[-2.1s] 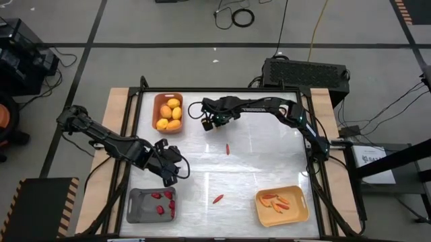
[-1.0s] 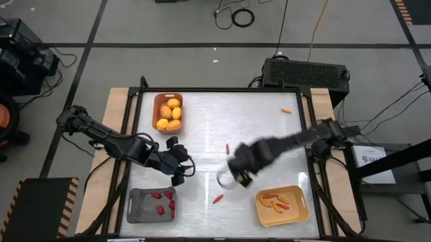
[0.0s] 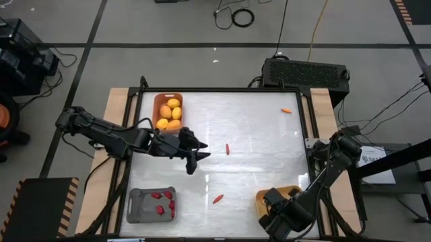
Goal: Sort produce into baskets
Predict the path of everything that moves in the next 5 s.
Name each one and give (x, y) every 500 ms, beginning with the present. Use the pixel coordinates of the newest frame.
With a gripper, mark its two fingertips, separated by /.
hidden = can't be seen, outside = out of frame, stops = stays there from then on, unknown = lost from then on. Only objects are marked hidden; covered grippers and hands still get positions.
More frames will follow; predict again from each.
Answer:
robot's left gripper: (208, 146)/(211, 154) (208, 153)/(209, 161) (207, 159)/(208, 167) (194, 165)/(195, 174) (189, 166)/(190, 175) (189, 163)/(190, 171) (189, 161)/(191, 170) (191, 154)/(193, 162) stops
robot's right gripper: (276, 211)/(277, 210) (270, 209)/(272, 206) (230, 202)/(231, 199) (215, 207)/(212, 199) (219, 200)/(215, 193) (222, 200)/(220, 194) (224, 194)/(224, 193) (265, 199)/(266, 198) (284, 208)/(284, 206) (283, 208)/(286, 201) (274, 172)/(276, 165)

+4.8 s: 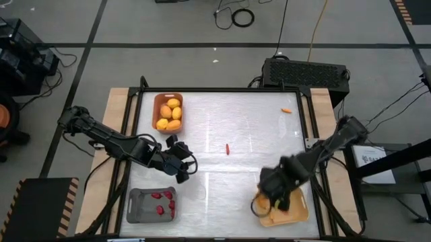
orange chili pepper: (286, 110) hidden hidden hidden (286, 110) (287, 110) (289, 110) (283, 118) (273, 156) (275, 192) hidden
robot's left gripper: (193, 154)/(195, 162) (194, 154)/(197, 161) (193, 147)/(198, 154) (194, 147)/(199, 152) (195, 150)/(200, 155) (195, 150)/(200, 155) (195, 150)/(200, 155) (195, 151)/(199, 158) (193, 150)/(196, 158) (199, 152)/(202, 161) (213, 165)/(214, 173)
robot's right gripper: (281, 193)/(283, 186) (275, 133)/(278, 126) (284, 105)/(287, 99) (286, 114)/(288, 108) (286, 115)/(287, 110) (285, 113)/(287, 108) (286, 110)/(286, 110) (282, 115)/(282, 115) (266, 148)/(266, 148) (277, 200)/(277, 200) (278, 209)/(281, 208)

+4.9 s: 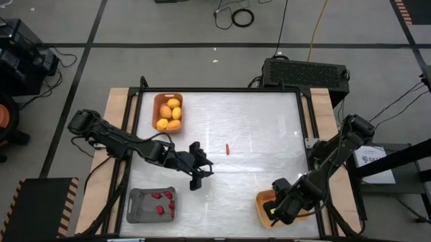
red chili pepper: (228, 149) hidden hidden hidden hidden hidden hidden hidden hidden hidden (278, 214)
robot's left gripper: (213, 165)/(214, 173) (212, 166)/(213, 175) (196, 164)/(197, 172) (190, 167)/(191, 175) (188, 167)/(190, 175) (189, 166)/(190, 174) (192, 159)/(193, 167) (207, 152)/(209, 160) (211, 150)/(213, 158) (210, 153)/(213, 161) (208, 153)/(209, 161)
robot's right gripper: (280, 210)/(282, 209) (272, 203)/(276, 200) (244, 157)/(247, 155) (225, 151)/(232, 148) (224, 152)/(231, 148) (228, 154)/(228, 154) (250, 184)/(250, 183) (277, 208)/(278, 208) (279, 211)/(280, 209) (270, 206)/(274, 199) (248, 187)/(249, 179)

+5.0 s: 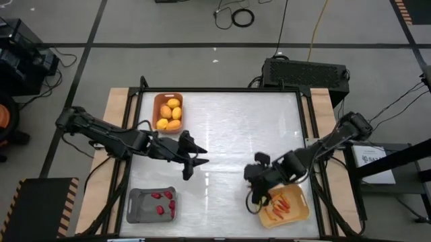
robot's left gripper: (208, 153)/(209, 161) (191, 137)/(192, 146) (176, 124)/(178, 132) (165, 125)/(166, 131) (163, 127)/(163, 132) (167, 135)/(168, 140) stops
robot's right gripper: (248, 187)/(249, 179) (248, 145)/(249, 137) (264, 131)/(267, 126) (276, 131)/(276, 131) (268, 138)/(268, 138) (267, 144)/(267, 144) stops

